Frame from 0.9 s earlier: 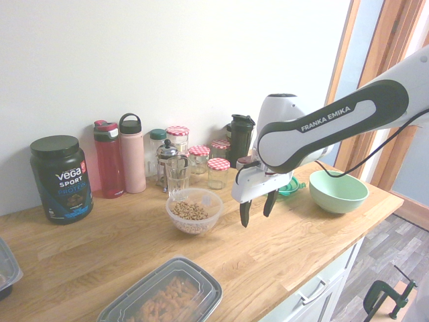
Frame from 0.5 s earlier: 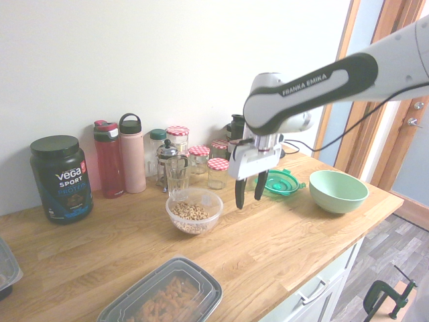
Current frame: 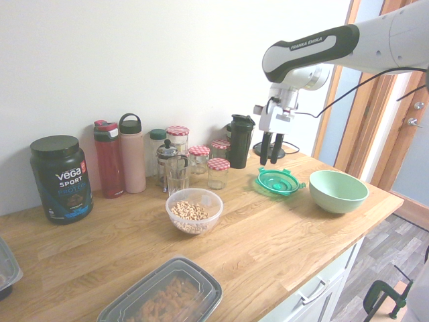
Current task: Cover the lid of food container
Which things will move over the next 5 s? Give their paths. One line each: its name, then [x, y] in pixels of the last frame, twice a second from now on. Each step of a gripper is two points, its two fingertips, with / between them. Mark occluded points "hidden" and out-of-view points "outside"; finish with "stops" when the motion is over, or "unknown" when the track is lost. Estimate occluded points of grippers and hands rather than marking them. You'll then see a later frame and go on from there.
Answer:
green container lid: [278, 182] [278, 182] [278, 182] [278, 182] [278, 182] [277, 182] [276, 182] [274, 182] [271, 182] [269, 177] [276, 162]
robot gripper: [263, 165]/[273, 164] [283, 160]/[292, 164] [289, 161]/[297, 167] [284, 169]/[292, 176] [279, 174]/[288, 180] [280, 175]/[292, 183] [278, 174]/[291, 182] [278, 176]/[288, 182] [277, 179]/[283, 182] [276, 176]/[279, 177] [283, 159]/[286, 159]

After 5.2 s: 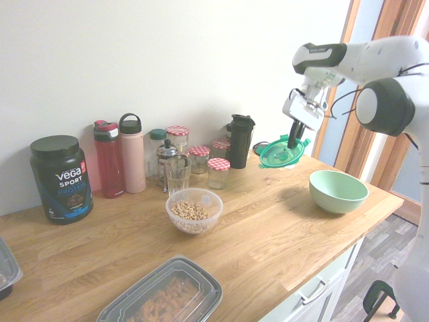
green container lid: [282, 153] [272, 133] [253, 142] [236, 150] [212, 167] [206, 174] [204, 179] [201, 184] [196, 193] [191, 201] [188, 207]
robot gripper: [290, 148]/[293, 147] [277, 121]/[282, 119] [257, 129]/[261, 125] [235, 138]/[239, 134] [207, 157]/[210, 153] [200, 164]/[204, 160] [197, 170]/[200, 166] [192, 178]/[196, 172] [178, 196]/[186, 183] [164, 215]/[177, 193] [158, 219]/[177, 193]

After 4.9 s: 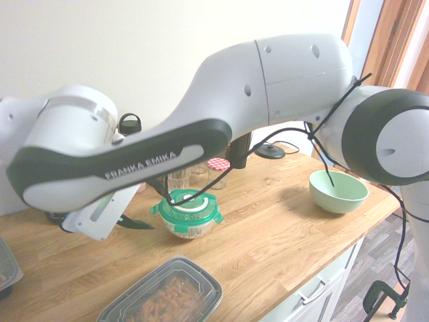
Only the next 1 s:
robot gripper: [154, 228]/[170, 201] [171, 194]/[197, 175] [210, 184]/[231, 172]

